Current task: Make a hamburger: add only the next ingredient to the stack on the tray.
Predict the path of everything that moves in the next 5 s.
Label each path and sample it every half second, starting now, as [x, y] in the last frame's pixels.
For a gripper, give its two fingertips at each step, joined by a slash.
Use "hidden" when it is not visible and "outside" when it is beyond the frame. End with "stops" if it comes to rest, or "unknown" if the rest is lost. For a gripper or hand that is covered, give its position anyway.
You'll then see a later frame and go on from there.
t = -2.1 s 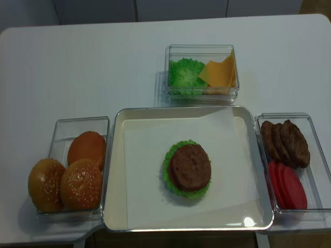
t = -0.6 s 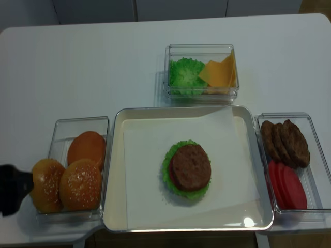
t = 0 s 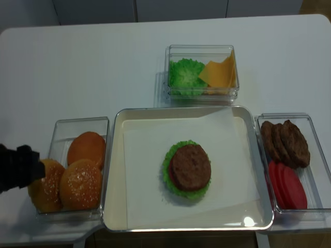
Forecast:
sesame top bun: [47, 185] [47, 185] [46, 185] [43, 182] [38, 156] [65, 122] [127, 109] [180, 136] [193, 151] [194, 155] [195, 160]
black robot gripper: [44, 169]/[31, 184] [49, 171]/[35, 185] [52, 174]/[39, 185] [49, 169]/[38, 179] [43, 144]/[33, 154] [67, 112]/[57, 123] [125, 98]/[116, 110] [179, 123]/[169, 134] [193, 138]/[182, 149] [195, 142]/[184, 153] [197, 146]/[186, 157]

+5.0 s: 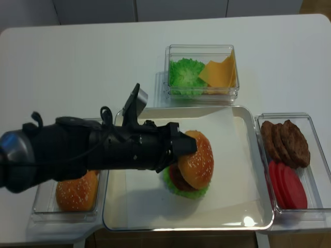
black robot gripper: [197, 146]/[186, 157] [196, 147]/[185, 158] [194, 146]/[184, 157] [195, 147]/[184, 158] [196, 151]/[186, 161] [197, 152]/[186, 162] [196, 149]/[184, 160] [196, 146]/[181, 159] [195, 143]/[176, 159] [193, 139]/[173, 156] [194, 139]/[174, 157]

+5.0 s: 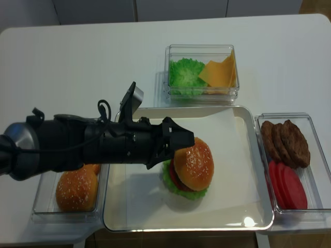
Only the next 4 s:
black robot gripper: [194, 139]/[174, 157] [191, 138]/[171, 156] [182, 124]/[161, 141] [142, 111]/[124, 129] [82, 147]/[65, 162] [27, 172]/[9, 192] outside outside outside

